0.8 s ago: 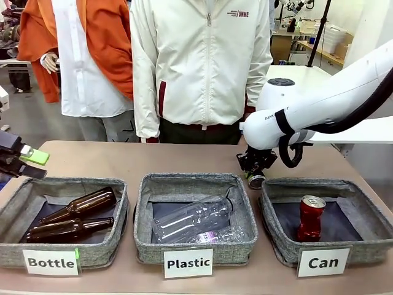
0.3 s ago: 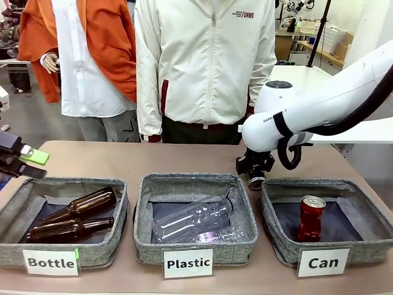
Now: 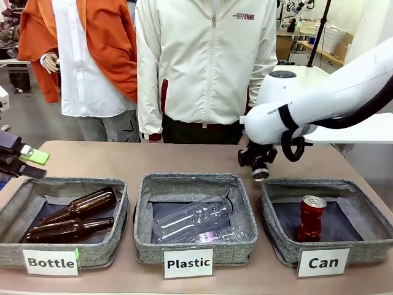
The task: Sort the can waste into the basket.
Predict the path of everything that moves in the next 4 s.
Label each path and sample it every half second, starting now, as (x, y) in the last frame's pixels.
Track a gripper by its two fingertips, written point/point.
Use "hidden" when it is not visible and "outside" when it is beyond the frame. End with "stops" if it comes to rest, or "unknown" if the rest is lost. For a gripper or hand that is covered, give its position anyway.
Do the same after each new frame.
black Pepsi can: (259, 167) (273, 134) (320, 158) (375, 175) (364, 172) (344, 217) (323, 231) (319, 232) (319, 232)
dented red can: (311, 219) (311, 219) (311, 219) (311, 219) (311, 219) (310, 219) (302, 215) stops
robot's right gripper: (253, 167)/(253, 167) (263, 138)/(263, 138) (315, 178)/(315, 178) (375, 198)/(375, 198) (360, 188)/(370, 197) (353, 183)/(367, 197) (348, 177)/(362, 194) (327, 155)/(328, 150) (322, 140)/(319, 114)

